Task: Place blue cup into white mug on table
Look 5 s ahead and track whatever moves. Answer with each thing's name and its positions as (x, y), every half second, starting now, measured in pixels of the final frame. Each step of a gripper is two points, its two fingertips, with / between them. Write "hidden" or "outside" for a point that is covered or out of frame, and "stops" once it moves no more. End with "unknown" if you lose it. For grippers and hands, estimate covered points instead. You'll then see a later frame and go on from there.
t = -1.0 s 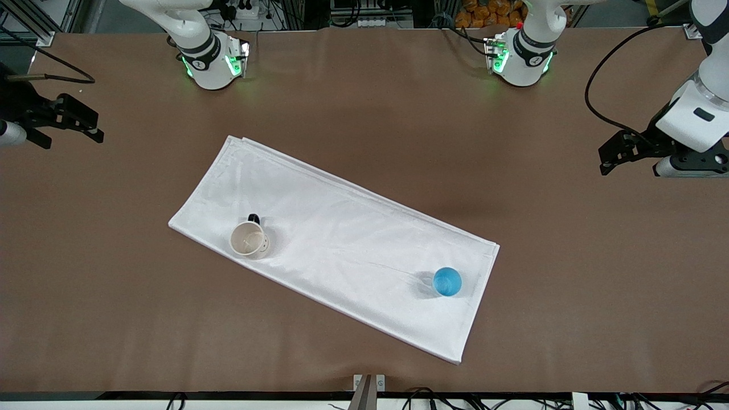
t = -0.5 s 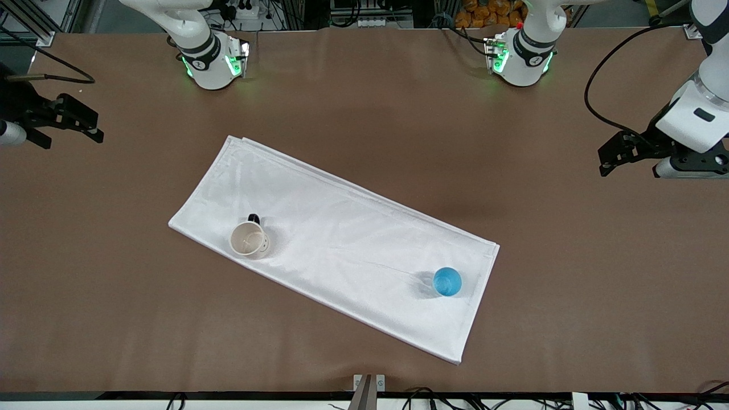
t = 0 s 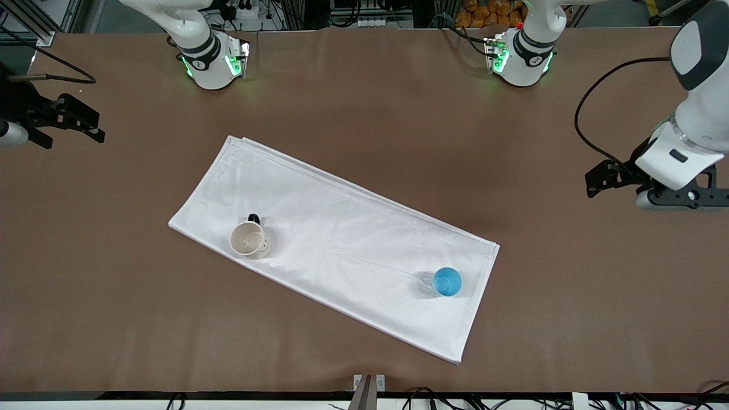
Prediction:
white mug with black handle: (251, 238) (251, 238) (251, 238) (251, 238) (251, 238) (251, 238) (277, 225) (322, 204) (367, 182) (400, 170) (411, 169)
blue cup: (447, 281) (447, 281) (447, 281) (447, 281) (447, 281) (447, 281) (455, 277) (470, 269) (486, 262) (495, 238) (495, 214)
robot's left gripper: (590, 195)/(635, 196) (575, 211)/(617, 210) (530, 246)/(567, 243) (491, 275)/(523, 266) (460, 288)/(488, 277) (449, 285)/(476, 275) (444, 281)/(460, 275) (460, 285)/(461, 285) (484, 276)/(485, 276) (509, 237)/(510, 237) (507, 211)/(509, 211)
robot's right gripper: (53, 144)/(102, 138) (116, 185)/(157, 180) (189, 208)/(223, 206) (226, 213)/(257, 212) (234, 210)/(265, 209) (240, 216)/(267, 214) (253, 220)/(259, 219) (300, 212)/(306, 212) (367, 160)/(373, 160) (398, 148)/(404, 147) (411, 149)/(417, 148)

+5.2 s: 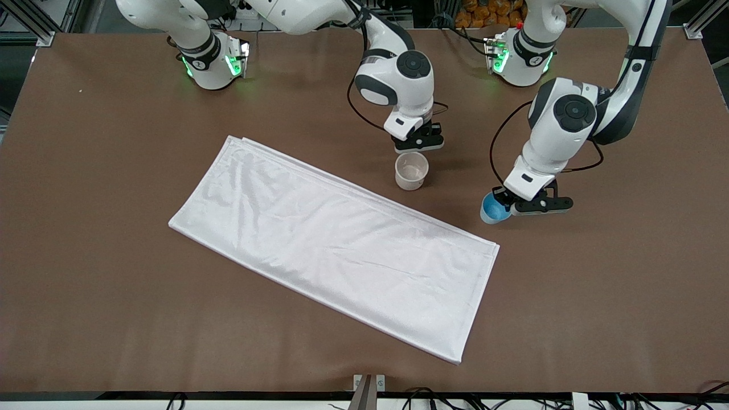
blue cup: (494, 208) (496, 202) (447, 179) (414, 161) (410, 170) stops
robot's left gripper: (507, 209)/(508, 209) (508, 202)/(509, 202) (459, 177)/(460, 177) (427, 156)/(428, 155) (422, 165)/(425, 164) (443, 199)/(471, 190) (490, 212)/(526, 202) (523, 208)/(561, 203) (573, 192)/(615, 191) (573, 168)/(619, 171) (599, 168)/(648, 169)
robot's right gripper: (410, 149)/(423, 147) (398, 136)/(432, 133) (334, 123)/(374, 121) (213, 131)/(260, 123) (98, 146)/(146, 139) (63, 147)/(111, 144) (48, 144)/(97, 140) stops

